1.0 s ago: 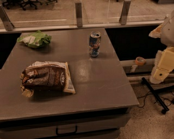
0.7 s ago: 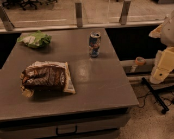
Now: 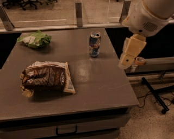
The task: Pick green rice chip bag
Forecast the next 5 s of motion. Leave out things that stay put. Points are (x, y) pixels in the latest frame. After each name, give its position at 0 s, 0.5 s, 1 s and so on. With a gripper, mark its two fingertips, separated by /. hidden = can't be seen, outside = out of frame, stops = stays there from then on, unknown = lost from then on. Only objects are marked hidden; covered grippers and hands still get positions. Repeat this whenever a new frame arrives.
robot gripper: (122, 67)/(122, 24) (102, 59)/(107, 15) (95, 58)/(101, 14) (76, 56)/(83, 17) (62, 55)/(71, 22) (51, 50)/(62, 22) (50, 48)/(62, 21) (42, 49)/(55, 24) (34, 49)/(47, 27) (29, 49)/(40, 30) (29, 46)/(35, 34)

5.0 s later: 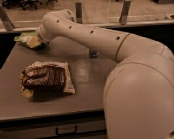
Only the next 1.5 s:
green rice chip bag: (32, 40) (32, 39) (33, 37) (36, 34)
robot gripper: (29, 46)/(35, 34) (30, 43)/(34, 36) (33, 38)/(35, 36) (36, 32)/(38, 30)

